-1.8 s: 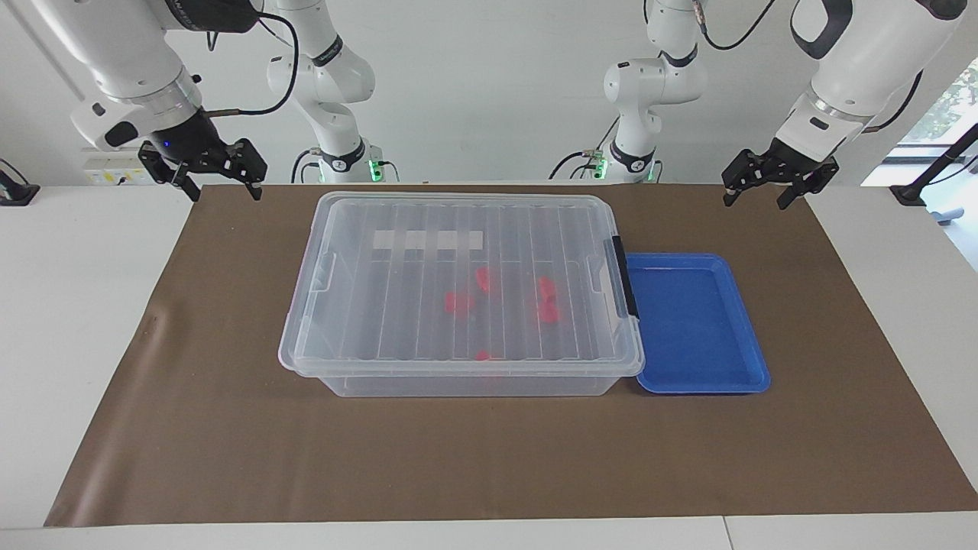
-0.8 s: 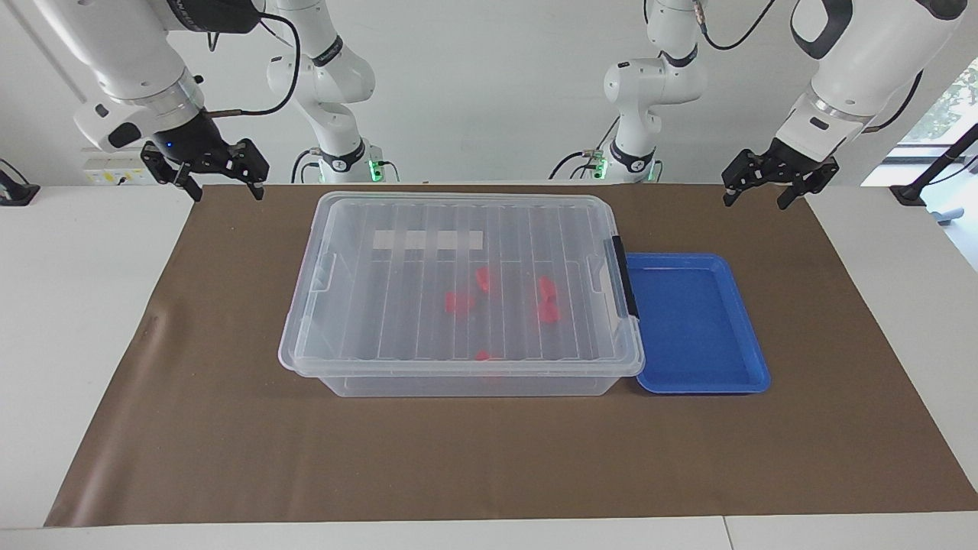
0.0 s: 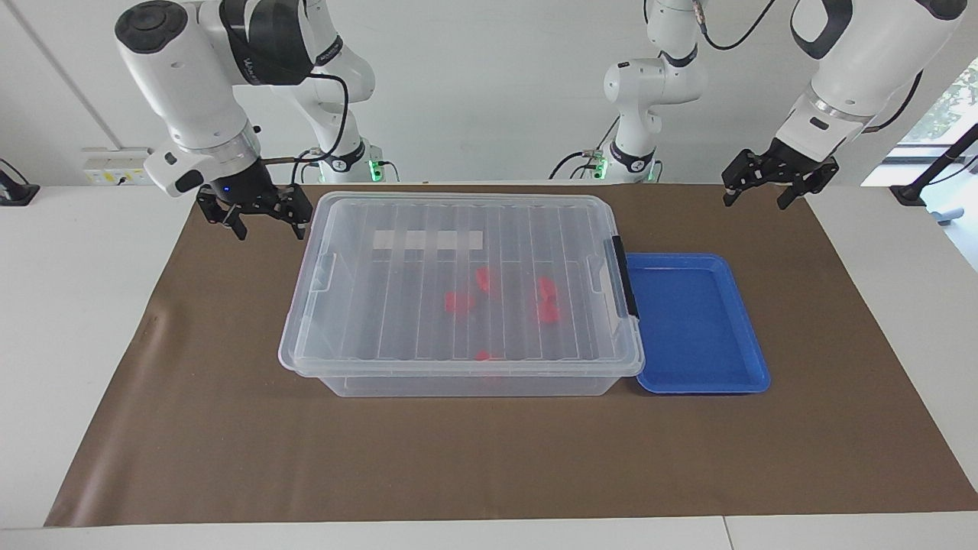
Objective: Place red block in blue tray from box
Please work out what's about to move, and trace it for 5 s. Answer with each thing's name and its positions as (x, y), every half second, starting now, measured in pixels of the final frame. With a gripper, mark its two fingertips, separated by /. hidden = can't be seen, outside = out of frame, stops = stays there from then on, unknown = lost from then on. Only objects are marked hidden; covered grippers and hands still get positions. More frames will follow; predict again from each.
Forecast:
clear plastic box lid: (463, 284) (463, 284) (463, 284) (463, 284) (440, 284) (411, 283) (385, 281) (360, 280) (343, 280) (330, 279) (322, 278)
robot's left gripper: (733, 200)/(784, 202) (733, 200)/(784, 202) (733, 200)/(784, 202) (733, 200)/(784, 202) (733, 200)/(784, 202) (734, 200)/(784, 202) (734, 200)/(784, 202) (733, 200)/(784, 202) (715, 204)/(766, 208) (617, 207)/(667, 210) (558, 225)/(604, 227)
robot's right gripper: (244, 236)/(298, 235) (269, 263)/(320, 263) (276, 270)/(324, 271) (266, 277)/(313, 278) (246, 278)/(294, 277) (216, 281)/(265, 278) (192, 281)/(242, 276) (168, 277)/(219, 271) (151, 276)/(202, 268) (141, 274)/(193, 265) (136, 273)/(188, 263)

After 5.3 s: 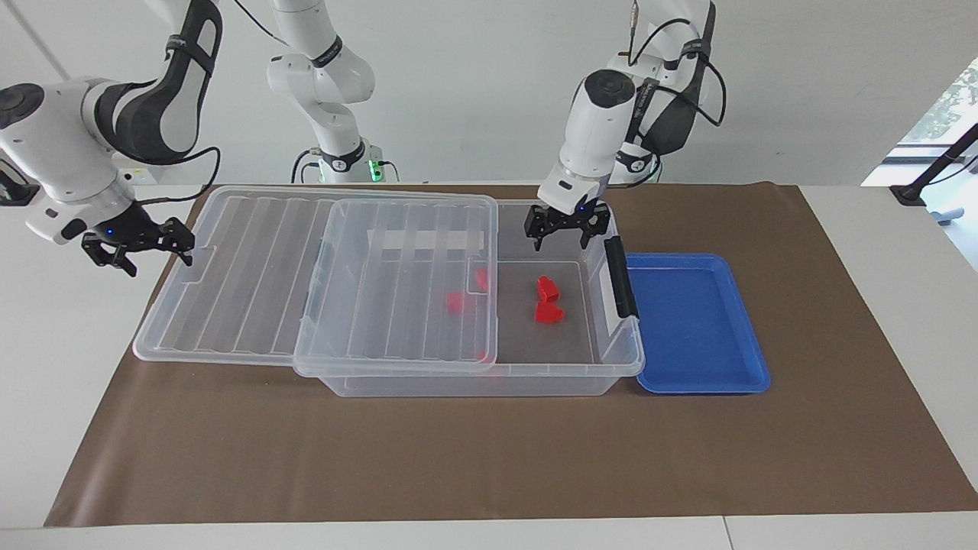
red block: (547, 289) (547, 289) (547, 289) (547, 290) (554, 274) (587, 243) (651, 262) (696, 290) (691, 312) (688, 328) (688, 328)
robot's left gripper: (540, 247)/(583, 245) (527, 275)/(565, 269) (521, 282)/(557, 277) (535, 288)/(550, 285) (542, 270)/(556, 268) (572, 240)/(587, 238) (653, 253)/(669, 251) (687, 289)/(702, 289) (680, 323)/(695, 324) (680, 311)/(723, 315) (710, 252)/(761, 258)
robot's right gripper: (134, 273)/(186, 263) (143, 262)/(198, 252) (191, 236)/(246, 233) (221, 229)/(275, 230) (217, 231)/(272, 233) (188, 230)/(245, 235) (140, 240)/(154, 241) (149, 259)/(150, 259) (159, 265)/(159, 265) (176, 268)/(176, 268) (175, 267)/(175, 267)

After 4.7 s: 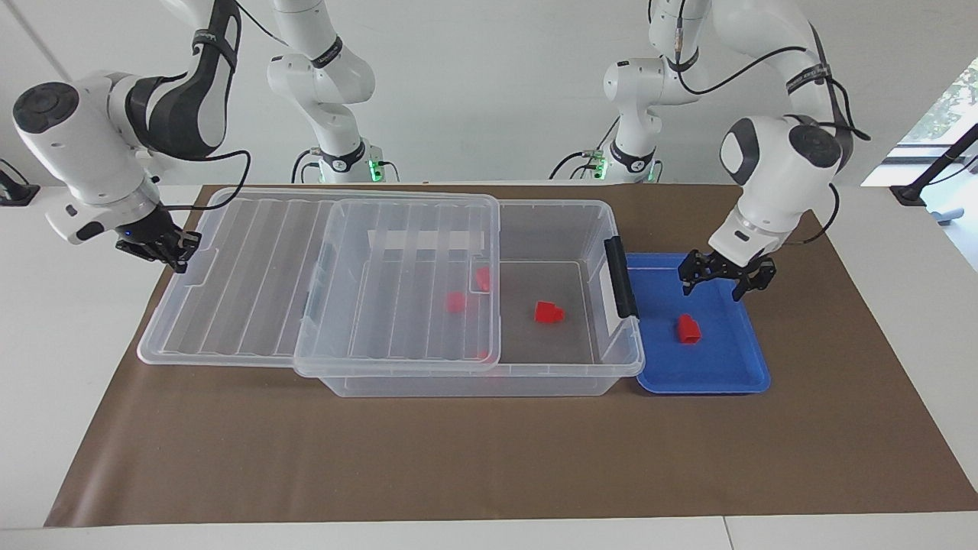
clear plastic box lid: (322, 280) (322, 280) (324, 280) (347, 281) (379, 283) (407, 283) (430, 283) (449, 283) (462, 284) stops
robot's left gripper: (691, 292)/(737, 296) (720, 230)/(773, 236) (740, 210)/(793, 214) stops
robot's right gripper: (180, 269)/(180, 269) (165, 263)/(165, 263) (169, 266)/(169, 266) (191, 273)/(191, 273) (225, 278)/(225, 278) (248, 280)/(249, 280) (267, 280)/(267, 280) (286, 279)/(286, 279) (295, 279)/(295, 279) (295, 279)/(295, 279) (270, 255)/(272, 256)

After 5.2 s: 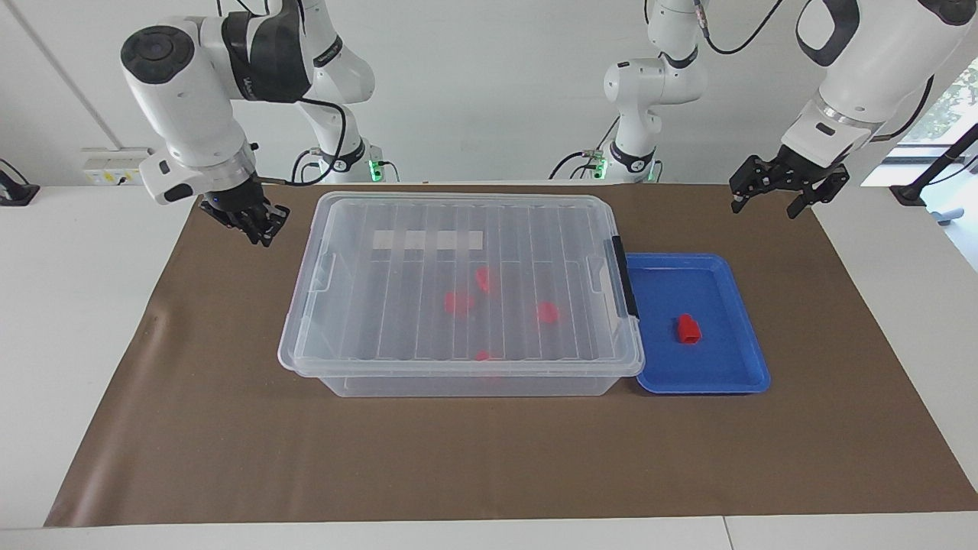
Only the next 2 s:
robot's right gripper: (257, 239)/(267, 241) (223, 207)/(273, 218) (202, 207)/(258, 212) (206, 208)/(262, 212) (213, 209)/(268, 212)

